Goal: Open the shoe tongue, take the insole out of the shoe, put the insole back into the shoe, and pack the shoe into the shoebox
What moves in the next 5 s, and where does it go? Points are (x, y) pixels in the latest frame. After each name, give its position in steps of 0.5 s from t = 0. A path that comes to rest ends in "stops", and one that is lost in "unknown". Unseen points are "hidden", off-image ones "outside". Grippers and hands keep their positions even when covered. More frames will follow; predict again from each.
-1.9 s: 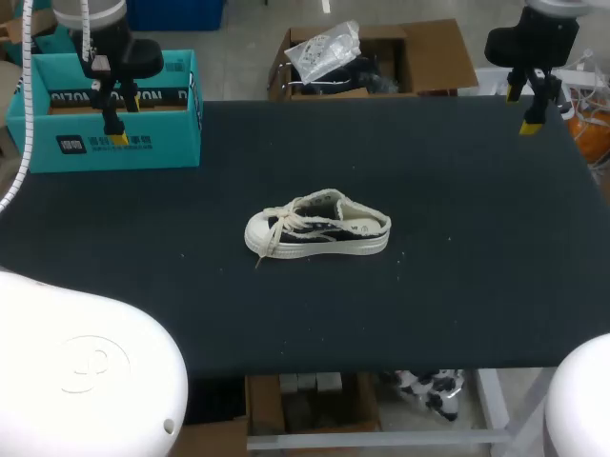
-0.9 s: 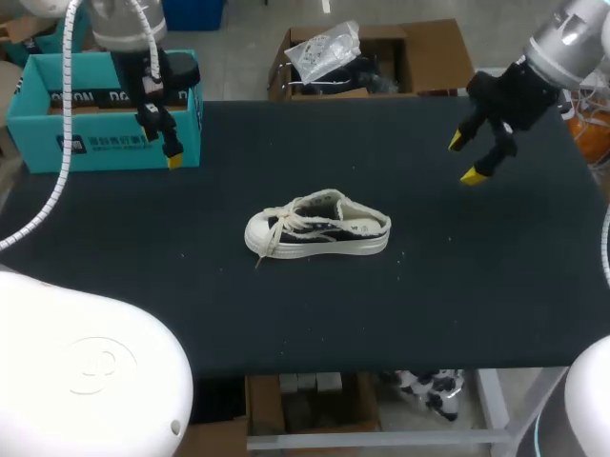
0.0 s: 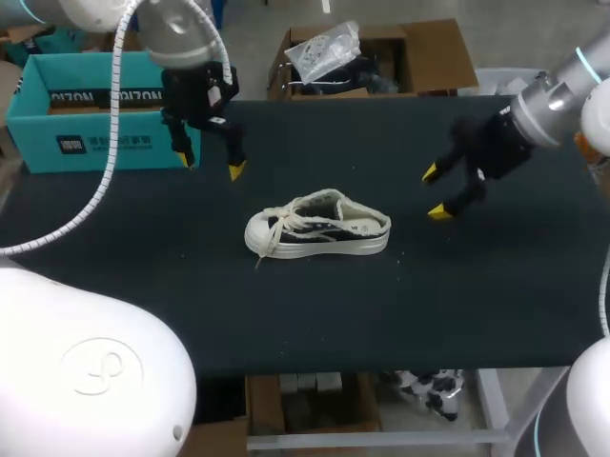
robot's left gripper: (210, 162) (251, 170) (268, 177) (275, 181) (282, 184) (312, 190) (327, 199) (327, 203) (295, 198) (264, 206) (262, 198)
robot's right gripper: (435, 192) (407, 216) (384, 228) (375, 231) (370, 233) stops

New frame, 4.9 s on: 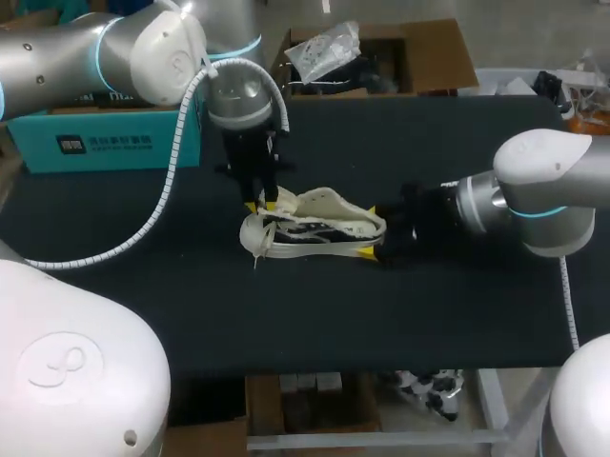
blue and white insole: (315, 232) (315, 232) (315, 232) (315, 232) (315, 232) (315, 232) (315, 232) (315, 232) (316, 232) (317, 231) (327, 221)
robot's left gripper: (262, 204) (269, 169) (278, 172) (303, 187) (311, 210) (315, 228) (320, 238) (322, 237) (322, 229) (324, 224) (328, 213)

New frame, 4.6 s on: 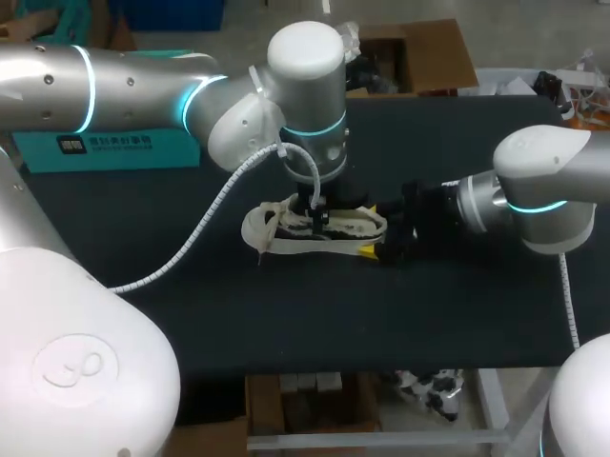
blue and white insole: (317, 230) (330, 219) (335, 228) (336, 229) (338, 227) (340, 223) (344, 214) (359, 189) (370, 153) (339, 125) (294, 119)
robot's left gripper: (324, 225) (327, 208) (328, 209) (351, 219) (363, 223) (367, 215) (368, 199) (367, 168) (376, 131) (341, 95) (291, 92)
robot's right gripper: (368, 232) (368, 232) (367, 233) (367, 233) (367, 233) (367, 233) (368, 233) (375, 228) (397, 211) (394, 185) (381, 175)

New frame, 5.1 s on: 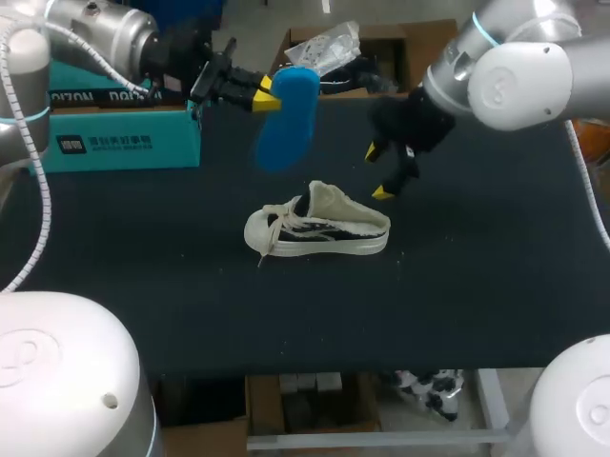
black and white canvas shoe: (316, 225) (316, 225) (316, 225) (317, 224) (319, 222) (329, 222) (323, 227) (325, 235) (329, 237) stops
blue and white insole: (288, 119) (225, 129) (203, 135) (185, 140) (182, 136) (198, 102) (206, 76) (210, 71) (223, 82) (237, 96) (264, 132)
robot's left gripper: (276, 94) (201, 107) (173, 114) (158, 123) (156, 117) (170, 82) (182, 50) (184, 47) (193, 58) (206, 72) (240, 110)
robot's right gripper: (378, 173) (354, 173) (339, 188) (338, 189) (338, 187) (350, 191) (339, 202) (343, 215) (365, 214) (378, 213) (410, 222)

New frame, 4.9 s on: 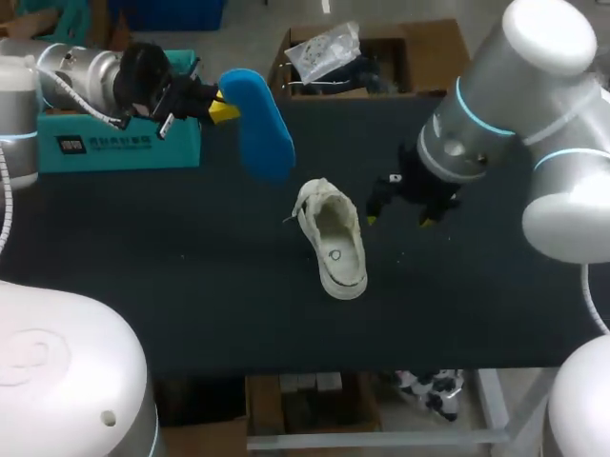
blue and white insole: (259, 126) (283, 155) (302, 174) (308, 177) (308, 177) (308, 177) (308, 177) (318, 182) (339, 195) (349, 208) (354, 219)
robot's left gripper: (232, 103) (266, 138) (279, 148) (283, 146) (283, 147) (283, 147) (283, 147) (288, 151) (317, 174) (326, 188) (327, 195)
robot's right gripper: (401, 218) (433, 239) (436, 244) (439, 248) (417, 227) (402, 226) (399, 227) (391, 229) (378, 234) (372, 234) (372, 236)

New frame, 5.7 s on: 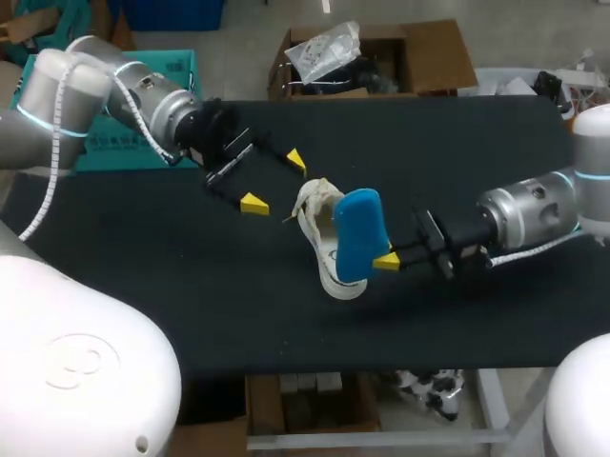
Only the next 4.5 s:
blue and white insole: (361, 234) (361, 236) (359, 250) (359, 254) (358, 252) (353, 245) (355, 237) (349, 232) (344, 233) (340, 237)
robot's left gripper: (281, 183) (285, 177) (283, 167) (280, 169) (281, 169) (284, 166) (271, 192) (278, 212) (288, 220) (307, 243)
robot's right gripper: (380, 261) (380, 259) (376, 268) (372, 264) (371, 264) (369, 258) (369, 250) (369, 247) (366, 249) (360, 251)

